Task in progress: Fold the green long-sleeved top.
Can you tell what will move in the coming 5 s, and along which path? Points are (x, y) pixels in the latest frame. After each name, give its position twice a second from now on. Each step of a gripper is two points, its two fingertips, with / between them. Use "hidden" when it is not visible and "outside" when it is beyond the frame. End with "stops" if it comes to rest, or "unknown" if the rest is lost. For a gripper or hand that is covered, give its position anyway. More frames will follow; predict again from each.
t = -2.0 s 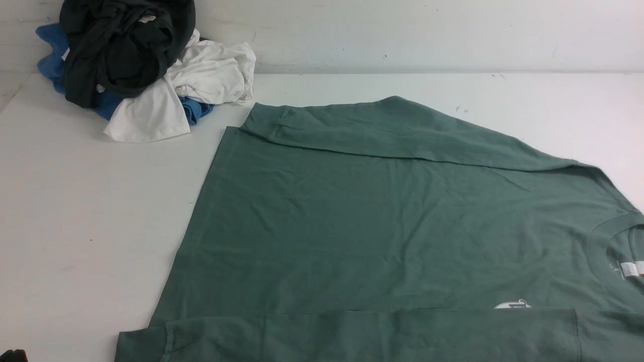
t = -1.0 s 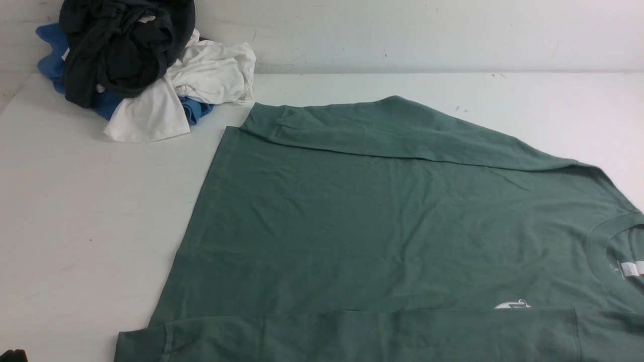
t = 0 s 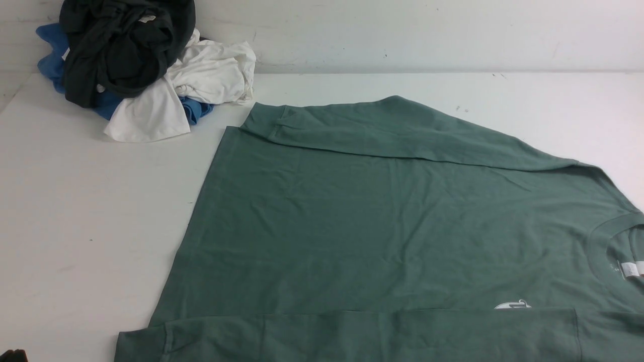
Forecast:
green long-sleeved top: (396, 247) (396, 247) (396, 247) (396, 247) (396, 247) (396, 247) (394, 247) (389, 247) (382, 247) stops
robot's left gripper: outside (67, 351)/(67, 351) (46, 316)/(46, 316) outside (88, 312)/(122, 319) (108, 345)/(141, 351) (124, 342)/(127, 343) (106, 309)/(110, 309) (108, 256)/(111, 257) stops
robot's right gripper: outside outside outside outside (584, 338)/(584, 338) (584, 316)/(584, 316) (579, 322)/(579, 322) (596, 315)/(596, 315) (579, 309)/(598, 304) (546, 316)/(576, 312) (563, 318)/(567, 318)

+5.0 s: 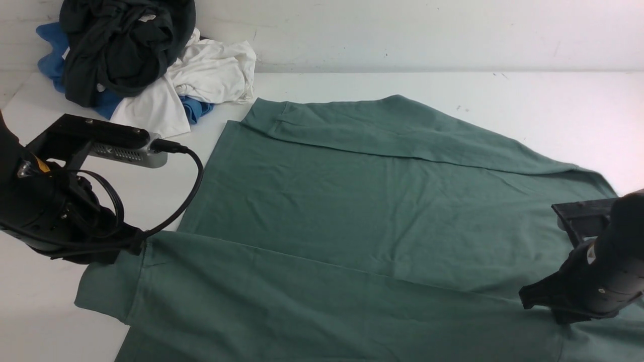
green long-sleeved top: (380, 247) (378, 243) (383, 245) (385, 246) (385, 246) (385, 246) (385, 247) (385, 252) (385, 257) (383, 260) (381, 260)
robot's left gripper: (109, 253)/(112, 254) (142, 167)/(145, 168) (210, 146)/(213, 147) (207, 133)/(227, 140) (235, 103)/(266, 106) (252, 121)/(278, 121) (263, 111)/(265, 112) (248, 113)/(249, 114) (222, 157)/(224, 158) (201, 238)/(203, 238) (172, 240)/(200, 254)
robot's right gripper: (563, 318)/(567, 318) (616, 306)/(618, 306) (628, 305)/(629, 305) (595, 303)/(613, 300) (584, 238)/(616, 236) (551, 245)/(580, 243) (543, 246)/(571, 244) (546, 246)/(574, 243) (570, 238)/(600, 234) (582, 231)/(613, 226) (555, 276)/(584, 266)

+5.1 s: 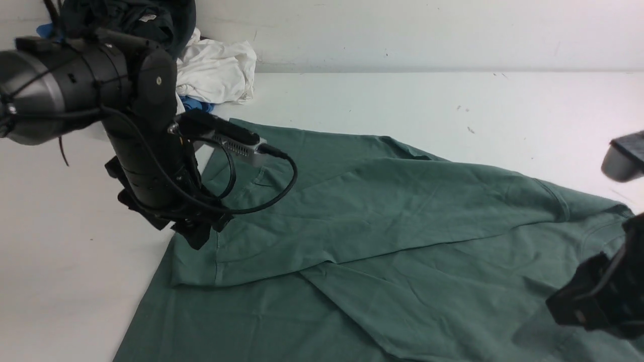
green long-sleeved top: (380, 260) (380, 260) (380, 260) (380, 260) (381, 261) (381, 261) (381, 261) (366, 216) (382, 230) stops
robot's left gripper: (171, 228)/(201, 245) outside outside outside outside outside (123, 356)/(123, 357) (149, 164)/(150, 166) (185, 116)/(186, 117) (203, 225)/(208, 233) (206, 242)/(217, 260)
robot's right gripper: (557, 305)/(585, 292) (550, 350)/(572, 326) outside/(580, 344) (581, 354)/(600, 324) outside outside/(558, 349) (591, 353)/(591, 352) (602, 233)/(603, 232) (551, 174)/(552, 173) (533, 178)/(534, 177) (533, 178)/(533, 177)

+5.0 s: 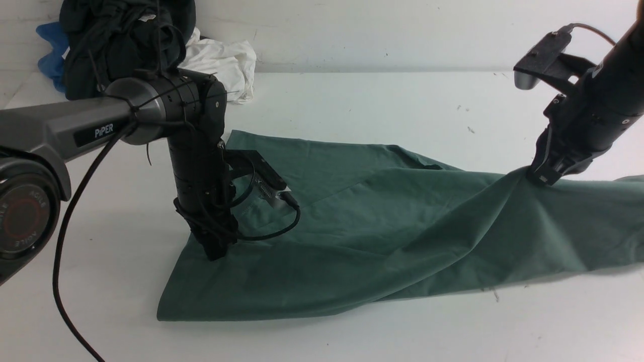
green long-sleeved top: (382, 230) (382, 220) (381, 209) (391, 179) (394, 183) (395, 188) (393, 191) (393, 191) (393, 191) (404, 193) (449, 198)
robot's left gripper: (206, 242)/(217, 260) (209, 233)/(209, 234) (216, 124)/(217, 126) (212, 94)/(213, 95) (228, 98)/(229, 99) (239, 119)/(241, 120) (218, 87)/(242, 100) (208, 137)/(210, 138) (230, 188)/(230, 188) (230, 189)/(230, 189) (206, 67)/(206, 67)
robot's right gripper: (533, 178)/(533, 177) (532, 178)/(533, 178) (555, 175)/(555, 174) (570, 143)/(570, 143) (540, 139)/(540, 138) (526, 158)/(527, 157) (537, 137)/(568, 124) outside (637, 242)/outside (641, 239)/outside outside

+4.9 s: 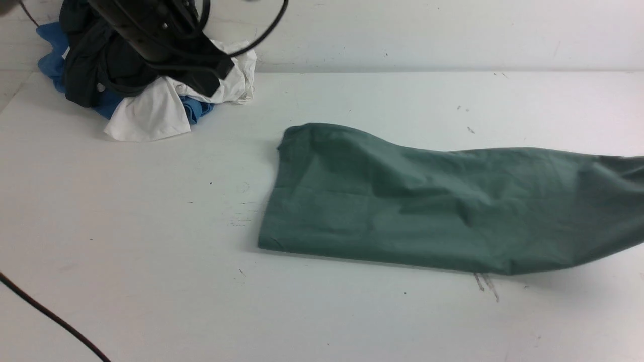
green long-sleeved top: (446, 202) (464, 181) (449, 198) (437, 212) (435, 212) (424, 210) (404, 212) (383, 213) (373, 212) stops
robot's left gripper: (215, 92)/(215, 92) (197, 50)/(197, 50) (197, 50)/(197, 50) (274, 84)/(274, 84) (364, 180)/(364, 180) (332, 215)/(332, 215) (283, 179)/(283, 179) (255, 91)/(255, 91) outside outside outside
robot's right gripper: outside (543, 9)/(546, 8) (337, 164)/(347, 161) (412, 68)/(440, 54) (499, 161)/(499, 161) (466, 185)/(466, 185) (419, 148)/(419, 148) (333, 130)/(333, 130) (331, 148)/(331, 148) outside outside

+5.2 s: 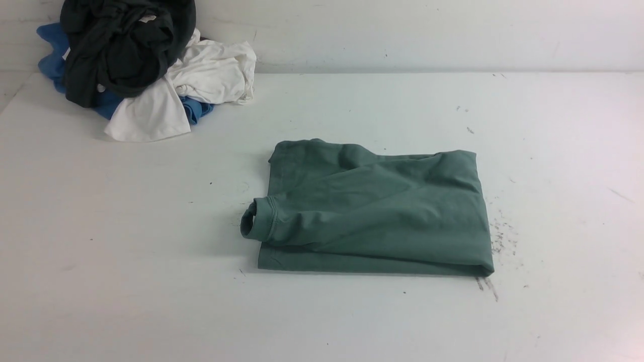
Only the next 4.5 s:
robot's left gripper: outside outside outside outside outside outside outside (17, 334)/(17, 334) (25, 359)/(25, 359) (26, 360)/(26, 360)

